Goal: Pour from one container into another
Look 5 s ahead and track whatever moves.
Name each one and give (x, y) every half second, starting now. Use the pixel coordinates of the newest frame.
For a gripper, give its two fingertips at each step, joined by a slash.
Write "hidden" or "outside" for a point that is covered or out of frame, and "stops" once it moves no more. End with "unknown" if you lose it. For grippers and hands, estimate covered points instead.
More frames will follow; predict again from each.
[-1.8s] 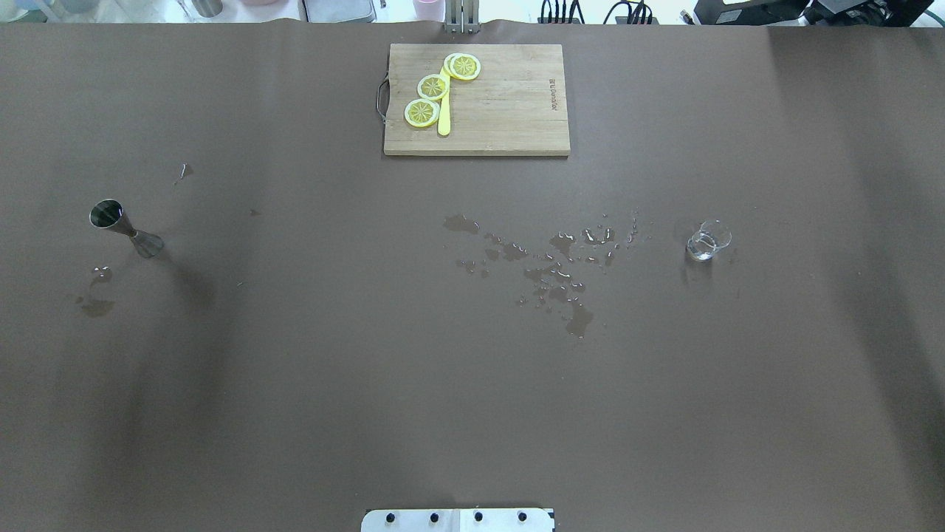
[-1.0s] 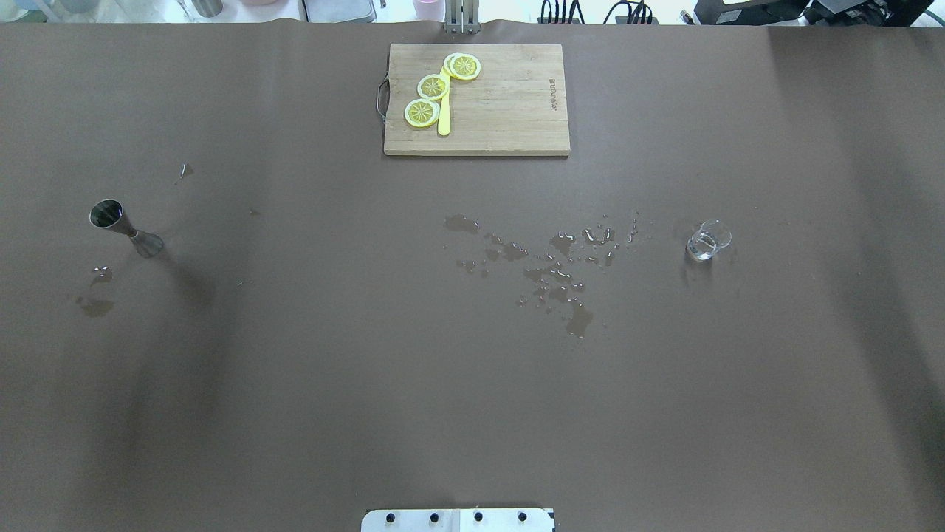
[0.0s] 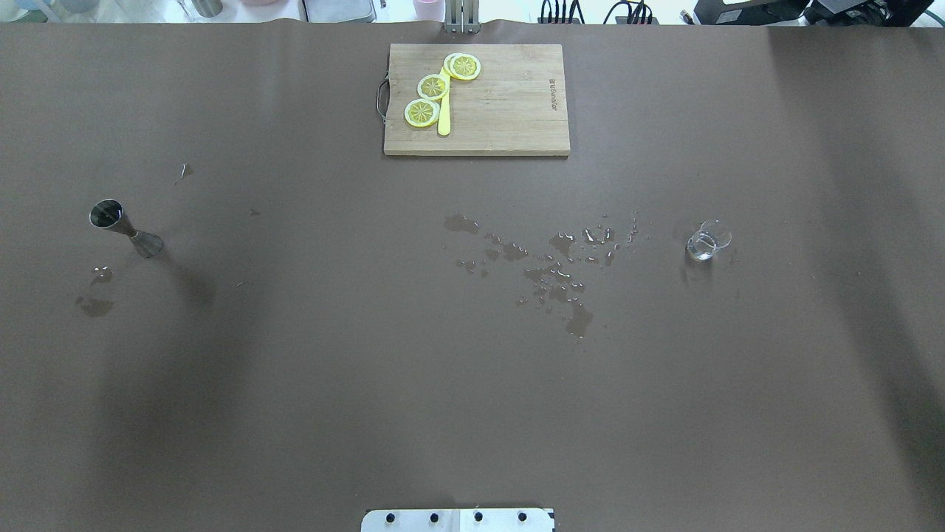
robot's left gripper: outside outside outside outside/(5, 197) (18, 252)/(88, 228) (53, 290)/(122, 269) (59, 288)/(128, 271) (70, 270)/(134, 257) (57, 263)/(119, 252) (79, 261)/(136, 249) (95, 265)/(150, 255)
robot's right gripper: outside outside (944, 209)/outside (924, 205)/(940, 164) (920, 206)/(931, 158) (907, 227)/(915, 178) (871, 247)/(880, 195) (829, 248)/(844, 195) (785, 245)/(799, 193) (784, 254)/(794, 202) (783, 261)/(790, 207)

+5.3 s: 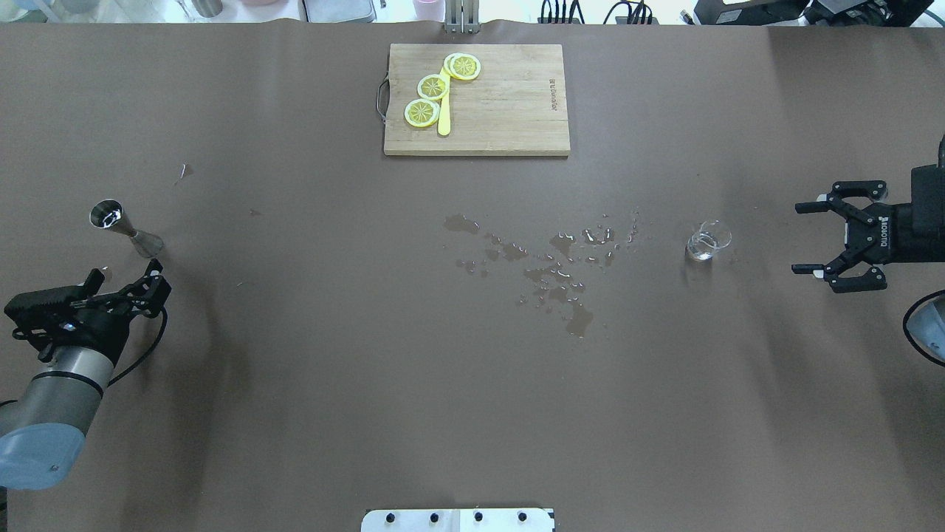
steel jigger: (127, 229) (127, 229) (127, 229) (127, 229) (127, 229) (127, 229) (127, 229) (127, 229) (123, 225) (125, 208) (127, 191)
robot's left gripper: (102, 270)/(157, 262) (96, 270)/(150, 262) (104, 261)/(155, 251) (98, 250)/(148, 240) (102, 245)/(150, 234) (105, 237)/(153, 227) (104, 228)/(150, 219) (112, 218)/(152, 210) (124, 214)/(140, 212) (121, 209)/(133, 207) (115, 190)/(127, 189)
robot's right gripper: (784, 269)/(788, 214) (783, 275)/(784, 221) (778, 270)/(780, 218) (756, 262)/(758, 212) (734, 264)/(733, 215) (726, 273)/(724, 225) (716, 273)/(715, 225) (707, 270)/(705, 224) (703, 268)/(700, 223) stops

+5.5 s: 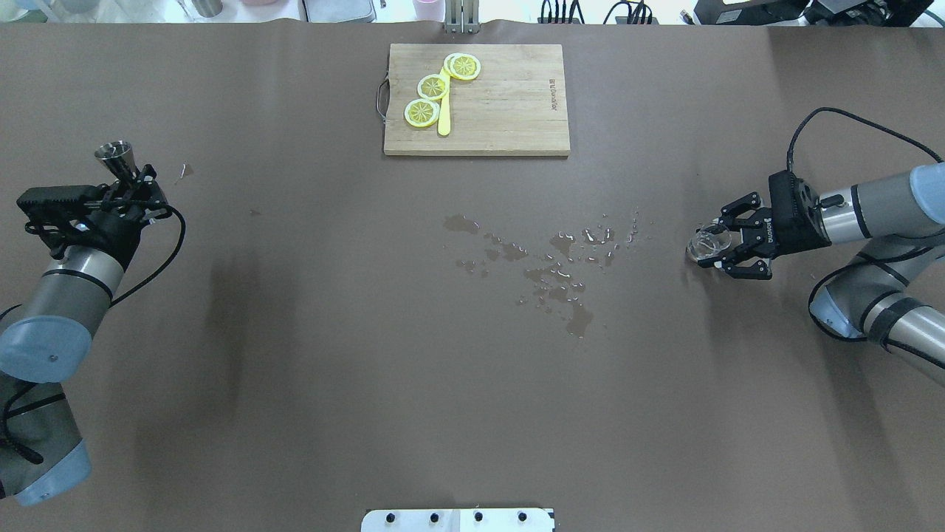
steel jigger: (130, 173) (199, 159) (267, 144) (333, 138) (386, 162) (439, 185) (450, 190) (457, 200) (468, 211) (487, 215) (486, 225)
small clear glass measuring cup: (709, 244) (712, 224) (715, 204) (719, 183) (723, 154) (728, 126) (719, 121) (719, 132) (726, 156) (697, 162) (664, 145)
robot's left gripper: (138, 170)/(150, 170) (178, 152)/(190, 152) (253, 134)/(265, 136) (356, 141)/(367, 147) (418, 173)/(429, 180) (444, 186)/(454, 194) (455, 189)/(465, 198) (463, 201)/(473, 211) (478, 207)/(487, 217) (495, 210)/(504, 220) (493, 220)/(502, 230)
robot's right gripper: (695, 267)/(693, 235) (693, 260)/(692, 235) (702, 238)/(703, 213) (696, 200)/(698, 176) (697, 177)/(701, 152) (708, 151)/(713, 125) (695, 148)/(700, 120) (702, 166)/(704, 135) (711, 189)/(710, 157) (681, 190)/(680, 158) (653, 177)/(652, 145)

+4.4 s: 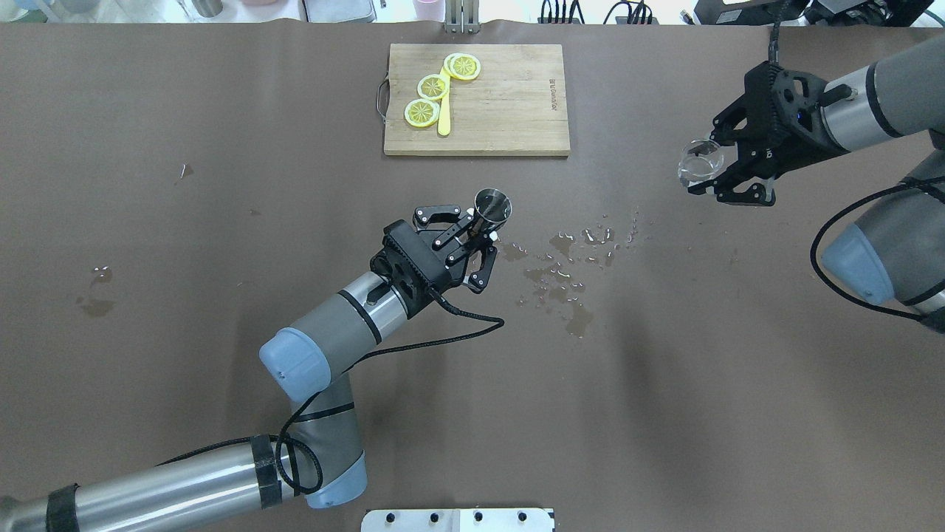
small clear glass measuring cup: (701, 164) (668, 147) (646, 150) (624, 157) (601, 167) (577, 177) (570, 181) (563, 185) (555, 187) (544, 185) (542, 188)
robot's right gripper: (686, 192)/(685, 160) (654, 176)/(654, 144) (643, 187)/(643, 153) (619, 195)/(620, 162) (596, 207)/(598, 173) (583, 218)/(585, 185) (580, 225)/(582, 191) (575, 225)/(575, 191) (569, 220)/(567, 187) (559, 219)/(558, 186) (560, 223)/(559, 190)

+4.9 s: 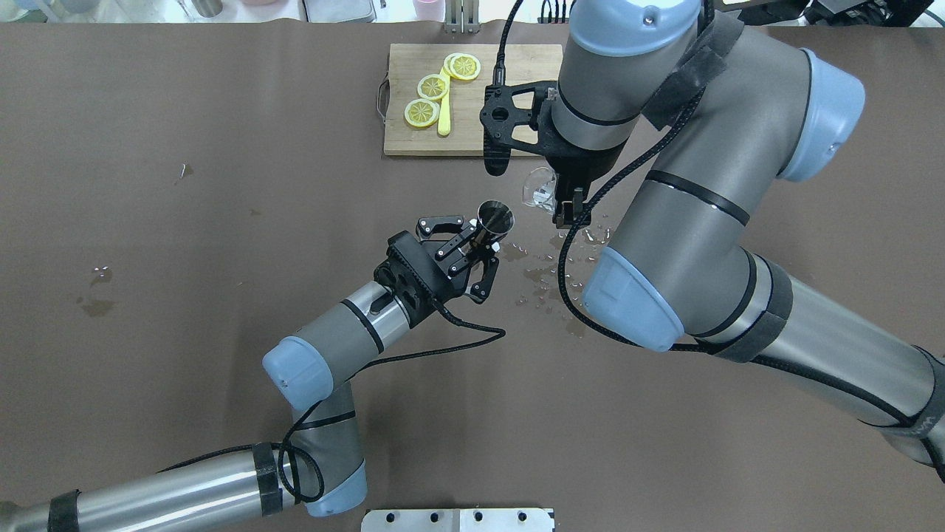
small clear glass measuring cup: (542, 188) (542, 188) (540, 188) (536, 192) (534, 197) (530, 202) (523, 205) (520, 205) hidden hidden hidden

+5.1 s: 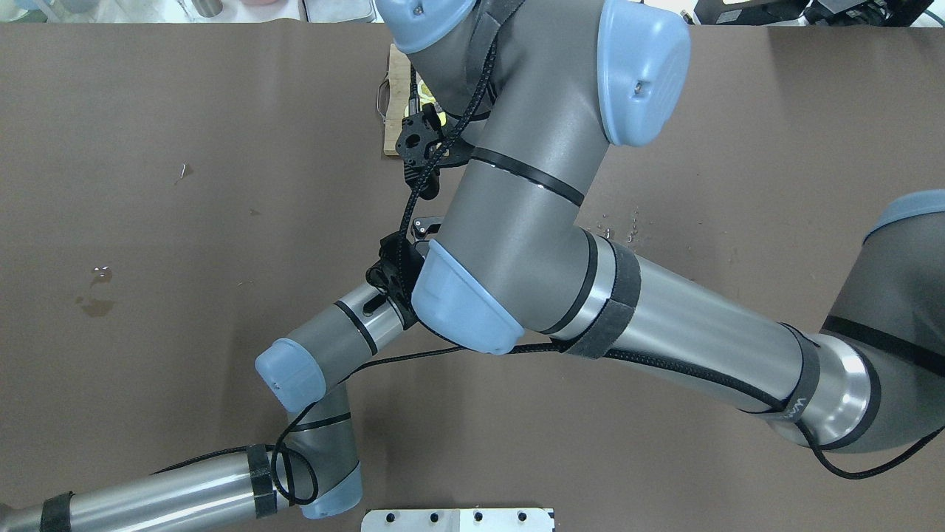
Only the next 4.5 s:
steel jigger: hidden hidden hidden hidden hidden hidden (481, 224) (453, 202) (429, 172) (402, 136)
small clear glass measuring cup: hidden hidden hidden hidden hidden hidden (557, 149) (618, 128) (671, 115) (694, 112)
robot's left gripper: (494, 220)/(503, 230) (495, 222)/(503, 232) (495, 223)/(504, 233) (495, 223)/(504, 234) (495, 223)/(504, 233) (495, 223)/(504, 233) (494, 223)/(503, 233) (455, 198)/(464, 208) (444, 176)/(453, 186) (409, 130)/(419, 139)
robot's right gripper: (547, 227)/(541, 194) (548, 226)/(542, 194) (548, 226)/(542, 194) (547, 225)/(541, 192) (541, 223)/(535, 189) (545, 212)/(539, 177) (583, 186)/(578, 151) (631, 169)/(627, 134) (673, 154)/(670, 120) (692, 154)/(691, 120)

